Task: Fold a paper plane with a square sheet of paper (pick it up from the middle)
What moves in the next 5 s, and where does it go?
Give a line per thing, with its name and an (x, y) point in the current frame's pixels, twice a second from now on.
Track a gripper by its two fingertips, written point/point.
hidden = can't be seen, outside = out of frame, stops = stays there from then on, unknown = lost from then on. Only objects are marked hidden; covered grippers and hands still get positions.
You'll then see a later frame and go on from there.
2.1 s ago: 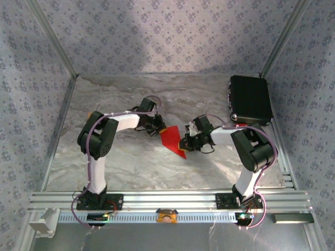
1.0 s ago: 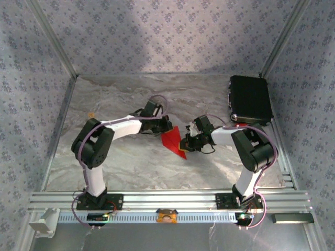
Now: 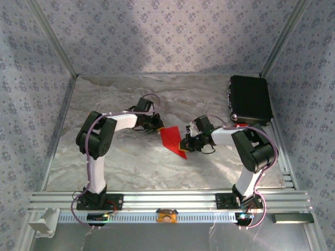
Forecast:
robot's left gripper: (163, 127)/(163, 127) (163, 124)/(164, 124) (172, 137)/(172, 137) stops
robot's right gripper: (180, 149)/(180, 149) (180, 149)/(180, 149) (180, 149)/(180, 149) (174, 145)/(174, 145) (176, 150)/(177, 150) (185, 157)/(185, 157) (187, 155)/(188, 155) (187, 156)/(187, 156) (192, 156)/(196, 159) (190, 156)/(195, 159) (188, 156)/(192, 159)

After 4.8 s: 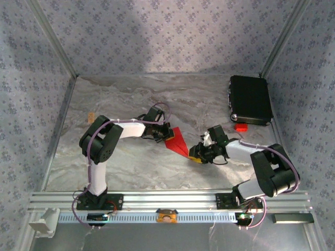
red folded paper: (177, 142) (177, 142) (177, 142) (178, 138) (180, 132) (181, 128) (181, 130) (179, 135) (174, 142) stops
robot's left gripper: (173, 137)/(173, 137) (173, 137)/(173, 137) (173, 137)/(173, 137) (173, 137)/(173, 137) (169, 132)/(174, 129) (152, 124)/(163, 120) (134, 128)/(147, 121) (131, 128)/(143, 120) (133, 130)/(145, 122) (144, 134)/(154, 129) (146, 134)/(156, 128)
robot's right gripper: (188, 156)/(192, 159) (187, 154)/(191, 156) (185, 150)/(188, 152) (185, 149)/(187, 150) (187, 147)/(187, 148) (192, 139)/(192, 139) (194, 139)/(194, 139) (185, 148)/(185, 148) (176, 154)/(180, 150) (177, 149)/(178, 149) (177, 149)/(177, 149)

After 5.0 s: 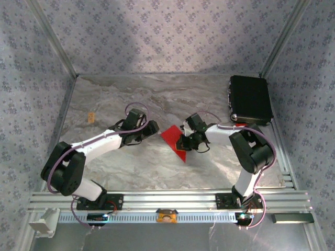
red folded paper: (175, 141) (179, 140) (181, 140) (180, 140) (184, 143) (185, 143) (185, 143) (182, 143) (180, 144) stops
robot's left gripper: (146, 134)/(156, 128) (149, 133)/(158, 127) (152, 132)/(159, 128) (154, 132)/(159, 128) (157, 130)/(162, 127) (156, 132)/(161, 128) (156, 131)/(161, 128) (164, 132)/(167, 130) (173, 136)/(175, 135) (176, 141)/(177, 140) (176, 141)/(176, 141)
robot's right gripper: (177, 149)/(177, 149) (178, 147)/(178, 148) (178, 142)/(179, 142) (179, 146)/(179, 146) (182, 146)/(182, 147) (185, 144)/(187, 145) (187, 134)/(189, 135) (184, 144)/(184, 144) (180, 145)/(181, 145) (180, 146)/(181, 146) (189, 139)/(194, 143)

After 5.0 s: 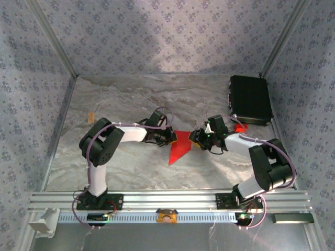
robot's left gripper: (176, 141)/(176, 141) (175, 141)/(176, 141) (176, 141)/(176, 141) (176, 141)/(176, 141) (175, 141)/(176, 141) (175, 141)/(176, 141) (168, 134)/(172, 132) (172, 145)/(180, 147) (176, 150)/(184, 154) (174, 151)/(179, 154) (173, 151)/(177, 153)
robot's right gripper: (189, 139)/(194, 143) (188, 142)/(193, 146) (187, 141)/(191, 145) (186, 139)/(190, 143) (185, 139)/(188, 142) (187, 140)/(188, 141) (188, 137)/(188, 138) (190, 138)/(190, 139) (189, 137)/(189, 138) stops

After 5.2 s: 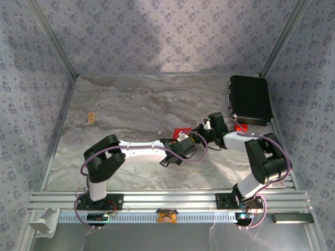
robot's right gripper: (187, 136)/(188, 136) (187, 136)/(188, 136) (187, 136)/(188, 136) (187, 136)/(188, 136) (187, 135)/(189, 137) (193, 131)/(196, 135) (193, 131)/(196, 135) (189, 132)/(191, 134) (188, 134)/(190, 136) (183, 138)/(185, 139) (181, 138)/(183, 139)

